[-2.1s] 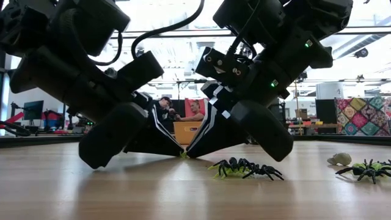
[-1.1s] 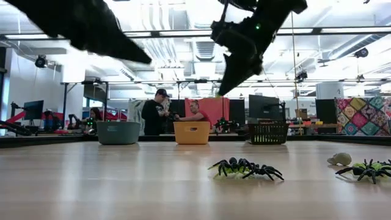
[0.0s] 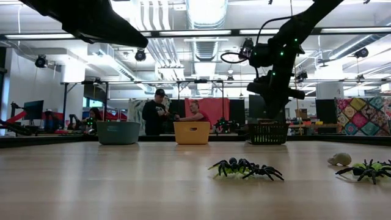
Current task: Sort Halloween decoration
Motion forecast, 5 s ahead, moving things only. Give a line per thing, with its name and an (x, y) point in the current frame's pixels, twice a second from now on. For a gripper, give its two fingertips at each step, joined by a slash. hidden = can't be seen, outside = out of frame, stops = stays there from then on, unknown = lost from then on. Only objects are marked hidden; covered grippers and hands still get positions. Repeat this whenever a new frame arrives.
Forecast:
black toy spider: (234, 166) (234, 166) (234, 166) (234, 166) (234, 166) (234, 166) (234, 166) (235, 166) (238, 163) (248, 165) (267, 177)
robot's left gripper: (145, 44)/(145, 44) (145, 44)/(145, 44) (150, 38)/(150, 38) (169, 42)/(167, 38) (212, 69)/(209, 56) (226, 130)/(230, 139) (234, 140)/(240, 149) (234, 162)/(239, 175) (234, 160)/(237, 168) (235, 162)/(235, 165) (234, 126)/(234, 126)
robot's right gripper: (270, 118)/(272, 118) (259, 103)/(263, 103) (255, 61)/(256, 63) (304, 21)/(298, 29) (331, 54)/(319, 64) (330, 34)/(318, 48) (310, 30)/(302, 43) stops

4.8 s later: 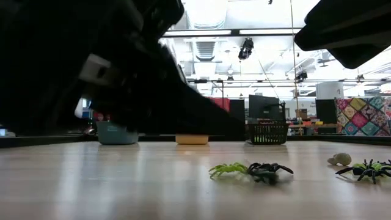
black toy spider: (263, 175) (272, 180) (272, 180) (272, 180) (272, 180) (272, 180) (268, 177) (263, 172) (278, 183) (282, 186) (282, 186)
robot's left gripper: (239, 131)/(240, 132) (236, 126)/(236, 126) (209, 66)/(208, 65) outside outside outside outside outside outside outside (175, 23)/(173, 20)
robot's right gripper: (310, 31)/(302, 43) (311, 36)/(302, 48) (290, 96)/(280, 99) (267, 104)/(254, 108) (258, 105)/(247, 111) (281, 186)/(266, 172) (280, 208)/(273, 200) (274, 182)/(273, 181) (246, 117)/(246, 117) (347, 120)/(347, 120) outside

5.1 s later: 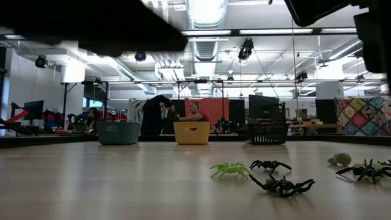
black toy spider: (282, 186) (282, 186) (282, 186) (281, 184) (278, 179) (277, 177) (277, 179) stops
robot's left gripper: (180, 39)/(177, 36) (237, 100)/(237, 102) (254, 136)/(255, 139) (258, 135)/(259, 139) (258, 179)/(260, 184) (256, 182)/(258, 188) (255, 183)/(257, 189) (256, 183)/(257, 189) (246, 162)/(248, 170) (244, 160)/(243, 170) (250, 193)/(250, 200)
robot's right gripper: outside (366, 97)/(366, 98) (355, 144)/(359, 148) (319, 135)/(336, 149) (297, 137)/(322, 157) (281, 157)/(306, 175) (273, 164)/(295, 179) (286, 174)/(287, 175) (288, 176)/(288, 176) (276, 164)/(276, 164) (273, 162)/(273, 162)

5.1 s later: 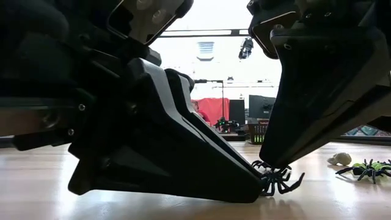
black toy spider: (277, 180) (281, 186) (281, 186) (281, 186) (279, 186) (275, 186) (257, 175) (246, 163) (199, 114) (186, 91) (195, 101)
robot's left gripper: (249, 193)/(250, 200) (249, 196)/(250, 202) (247, 198)/(248, 205) (246, 199)/(247, 206) (246, 199)/(247, 206) (246, 200)/(247, 206) (230, 186)/(229, 192) (204, 154)/(203, 159) (154, 115)/(151, 118) (115, 41)/(112, 40) (113, 27)/(112, 26)
robot's right gripper: (272, 162)/(273, 162) (293, 154)/(311, 165) (283, 158)/(311, 179) (268, 173)/(294, 191) (258, 181)/(275, 194) (269, 192)/(270, 192) (265, 167)/(266, 167) (254, 155)/(254, 156) (213, 107)/(214, 108) (171, 70)/(171, 70) (194, 98)/(194, 98)

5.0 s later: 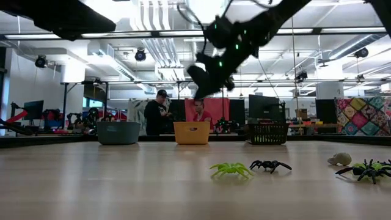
black toy spider: (195, 101) (195, 118) hidden hidden hidden hidden hidden hidden hidden hidden hidden
green toy spider: hidden hidden hidden hidden hidden hidden hidden hidden hidden (10, 105) (62, 81)
robot's left gripper: (113, 27)/(112, 26) (117, 31)/(116, 29) (104, 37)/(102, 34) (32, 79)/(26, 76) outside outside outside outside outside outside (44, 83)/(44, 83)
robot's right gripper: (194, 98)/(194, 98) (193, 109)/(194, 109) (185, 92)/(189, 94) (166, 61)/(169, 65) (166, 41)/(167, 47) (166, 41)/(167, 47) (164, 39)/(166, 45) (164, 39)/(165, 45) (164, 39)/(165, 45) (141, 58)/(143, 62) (108, 44)/(113, 52)

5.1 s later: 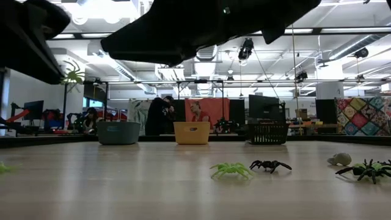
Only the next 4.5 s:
green toy spider: (72, 76) (100, 78) (100, 76) (128, 85) (157, 93) (219, 100) (255, 118) hidden hidden hidden
robot's left gripper: (56, 80)/(56, 80) (91, 76)/(91, 76) (90, 78)/(90, 78) (91, 78)/(88, 78) (79, 89)/(67, 92) (74, 89)/(63, 91) (74, 91)/(62, 94) (74, 92)/(63, 95) (75, 91)/(63, 94) (82, 82)/(70, 85)
robot's right gripper: (106, 49)/(112, 55) (102, 72)/(106, 76) (105, 76)/(106, 77) (106, 76)/(106, 76) (151, 94)/(151, 94) (219, 97)/(219, 97) (261, 117)/(261, 117) (261, 119)/(262, 119) (255, 108)/(256, 107) (244, 73)/(245, 74)

